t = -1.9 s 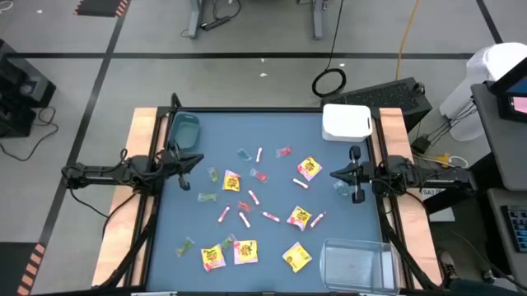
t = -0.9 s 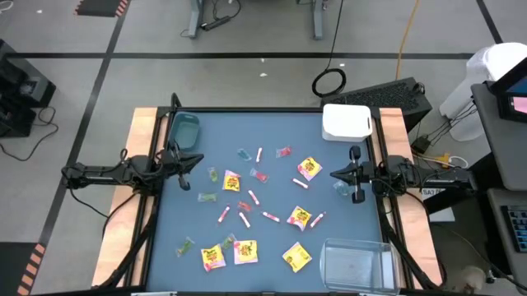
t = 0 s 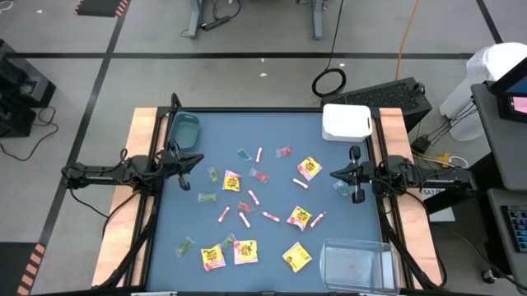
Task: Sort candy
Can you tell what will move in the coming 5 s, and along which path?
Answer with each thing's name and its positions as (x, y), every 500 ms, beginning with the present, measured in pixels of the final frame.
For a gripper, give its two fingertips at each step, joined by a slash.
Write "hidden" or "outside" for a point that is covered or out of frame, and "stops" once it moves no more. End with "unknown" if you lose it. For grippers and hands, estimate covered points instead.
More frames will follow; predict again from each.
robot's left gripper: (204, 156)/(204, 157) (204, 156)/(204, 157) (204, 156)/(204, 157) (204, 156)/(204, 157) (204, 156)/(204, 157) (201, 153)/(201, 154) (188, 137)/(189, 138) (213, 142)/(214, 146) (229, 156)/(230, 160) (236, 157)/(237, 162) (241, 162)/(242, 166)
robot's right gripper: (331, 174)/(331, 174) (331, 174)/(331, 174) (331, 174)/(331, 174) (331, 174)/(331, 174) (331, 174)/(331, 174) (331, 174)/(331, 174) (331, 171)/(331, 171) (331, 170)/(331, 170) (340, 162)/(340, 162) (333, 157)/(333, 157) (321, 167)/(321, 167)

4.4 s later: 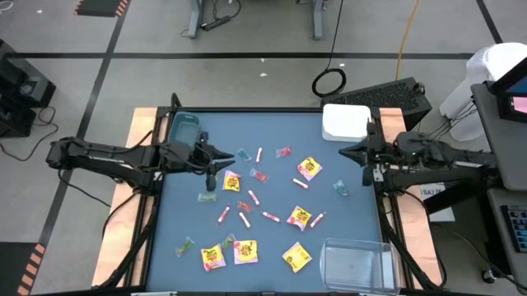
robot's left gripper: (235, 156)/(235, 161) (240, 161)/(241, 165) (243, 157)/(247, 165) (244, 163)/(247, 171) (238, 165)/(241, 174) (215, 141)/(221, 148) (195, 131)/(203, 136) (194, 138)/(202, 142) (201, 135)/(209, 139) (217, 134)/(223, 141) (238, 148)/(241, 157)
robot's right gripper: (336, 154)/(336, 154) (324, 166)/(324, 166) (316, 169)/(316, 169) (315, 170)/(315, 170) (313, 176)/(313, 176) (307, 174)/(307, 174) (307, 171)/(307, 171) (308, 173)/(308, 173) stops

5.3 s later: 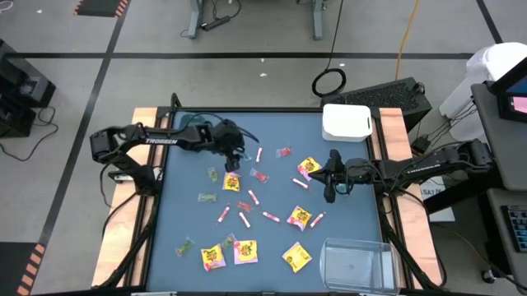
blue wrapped candy: (244, 154) (244, 154) (246, 154) (247, 153) (252, 149) (260, 151) (268, 155) (277, 160) (280, 163) (282, 176) (294, 204)
robot's left gripper: (239, 145)/(242, 157) (239, 147)/(242, 160) (239, 152)/(241, 162) (241, 154)/(242, 159) (245, 153)/(246, 154) (267, 146)/(267, 148) (274, 155)/(274, 157) (276, 161)/(275, 162) (275, 159)/(275, 164) (266, 168)/(266, 184) (256, 195)/(255, 212)
robot's right gripper: (308, 175)/(308, 175) (307, 173)/(307, 173) (309, 175)/(309, 175) (309, 175)/(309, 175) (307, 172)/(307, 172) (297, 159)/(300, 151) (278, 157)/(283, 143) (275, 163)/(278, 152) (276, 161)/(277, 159) (281, 180)/(281, 177) (298, 211)/(298, 208)

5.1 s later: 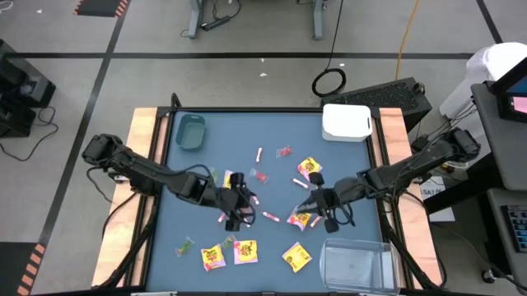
blue wrapped candy: (296, 209) (296, 202) (295, 203) (294, 202) hidden hidden hidden hidden (343, 133) hidden hidden
robot's left gripper: (255, 196)/(254, 214) (255, 197)/(254, 215) (253, 194)/(252, 211) (254, 187)/(254, 205) (254, 184)/(255, 201) (256, 184)/(257, 202) (258, 182)/(260, 199) (257, 174)/(260, 191) (241, 174)/(245, 189) (240, 181)/(243, 197) (240, 182)/(243, 198)
robot's right gripper: (299, 213)/(298, 210) (298, 204)/(297, 202) (297, 204)/(297, 201) (303, 170)/(304, 168) (320, 134)/(322, 133) (336, 121)/(338, 120) (330, 123)/(337, 120) (309, 139)/(316, 132) (291, 152)/(296, 142) (282, 153)/(285, 143) (283, 157)/(284, 146)

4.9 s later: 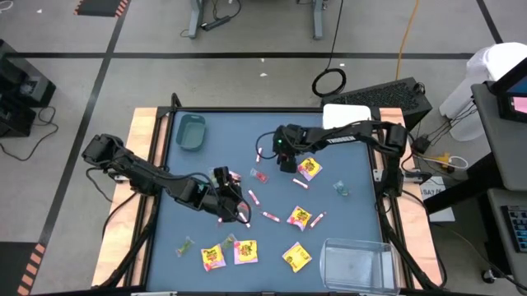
robot's left gripper: (240, 182)/(243, 198) (241, 182)/(243, 198) (241, 180)/(243, 196) (246, 181)/(248, 197) (254, 182)/(256, 199) (256, 176)/(258, 193) (257, 177)/(259, 194) stops
robot's right gripper: (283, 156)/(284, 145) (284, 159)/(285, 155) (282, 169)/(283, 167) (292, 186)/(292, 183) (294, 179)/(294, 176) stops

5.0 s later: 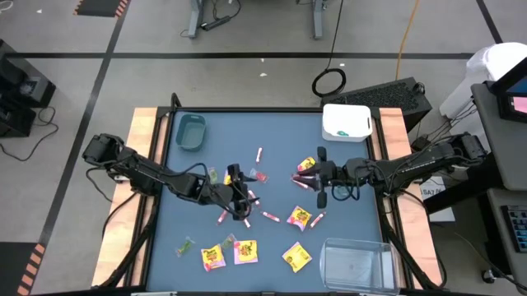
red wrapped candy: (296, 176) (312, 146) (325, 122) stops
robot's left gripper: (257, 181)/(259, 198) (257, 181)/(259, 198) (257, 181)/(259, 198) (256, 181)/(258, 198) (251, 182)/(252, 199) (240, 173)/(244, 188) (212, 170)/(215, 185) (215, 172)/(215, 187) (214, 174)/(214, 186) (218, 173)/(218, 178) (224, 166)/(225, 171)
robot's right gripper: (294, 178)/(294, 175) (309, 137)/(311, 134) (331, 119)/(333, 117) (339, 122)/(343, 120) (336, 122)/(344, 118) (324, 136)/(330, 130) (314, 147)/(319, 140) (312, 149)/(317, 142) (311, 155)/(315, 147) (310, 156)/(314, 149) (309, 166)/(312, 158)

